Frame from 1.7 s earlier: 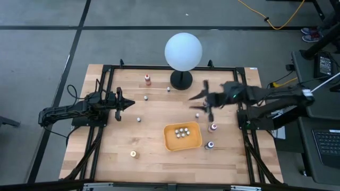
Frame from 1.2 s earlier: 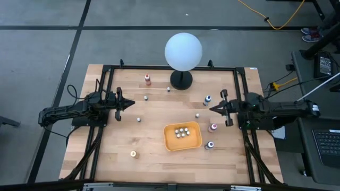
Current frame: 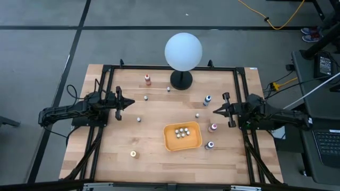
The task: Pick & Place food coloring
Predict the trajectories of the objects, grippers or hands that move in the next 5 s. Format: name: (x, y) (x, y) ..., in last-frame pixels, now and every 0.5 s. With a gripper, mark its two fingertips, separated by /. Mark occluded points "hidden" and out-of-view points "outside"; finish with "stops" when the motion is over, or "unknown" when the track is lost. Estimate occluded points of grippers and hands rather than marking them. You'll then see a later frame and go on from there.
robot's left gripper: (135, 101)/(135, 101) (135, 101)/(135, 101) (135, 98)/(136, 99) (140, 104)/(140, 104) (141, 113)/(142, 116) (137, 115)/(138, 121) (138, 116)/(139, 122) (140, 117)/(140, 122) (140, 119)/(141, 120) (151, 114)/(151, 116) (166, 126)/(166, 128)
robot's right gripper: (213, 112)/(213, 112) (212, 105)/(212, 104) stops

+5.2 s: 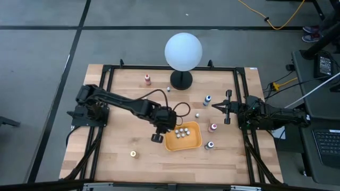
robot's left gripper: (169, 128)/(169, 130) (171, 130)/(170, 132) (173, 133)/(172, 134) (173, 132)/(173, 134) (174, 133)/(173, 134) (173, 131)/(172, 134) (173, 129)/(171, 133) (161, 114)/(160, 117) (143, 96)/(144, 100) (145, 92)/(146, 98) (146, 93)/(146, 99)

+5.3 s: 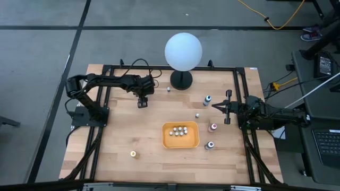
robot's left gripper: (146, 93)/(147, 99) (147, 97)/(147, 99) (148, 100)/(148, 101) (156, 106)/(156, 108) (166, 121)/(165, 123) (172, 134)/(171, 136) stops

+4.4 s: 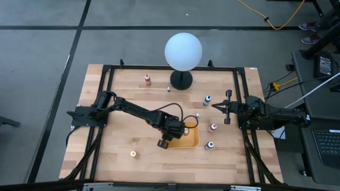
robot's left gripper: (174, 135)/(173, 137) (174, 134)/(173, 136) (173, 128)/(172, 132) (169, 102)/(169, 106) (166, 87)/(167, 90) (165, 81)/(168, 86) (164, 79)/(168, 85) (166, 83)/(169, 89) stops

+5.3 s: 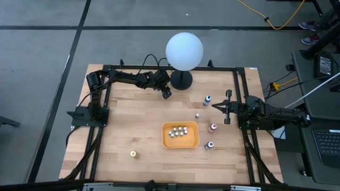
robot's left gripper: (168, 85)/(170, 89) (169, 87)/(170, 89) (166, 86)/(167, 87) (170, 104)/(170, 106) (175, 123)/(175, 125) (188, 134)/(187, 136) (192, 131)/(192, 133) stops

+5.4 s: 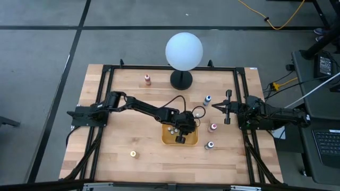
robot's left gripper: (192, 130)/(192, 132) (191, 128)/(191, 130) (192, 127)/(191, 131) (191, 122)/(190, 126) (192, 110)/(192, 114) (198, 106)/(197, 110) (198, 109)/(198, 112) (204, 107)/(203, 113) (203, 105)/(202, 112) (201, 106)/(200, 112) (199, 109)/(198, 116)

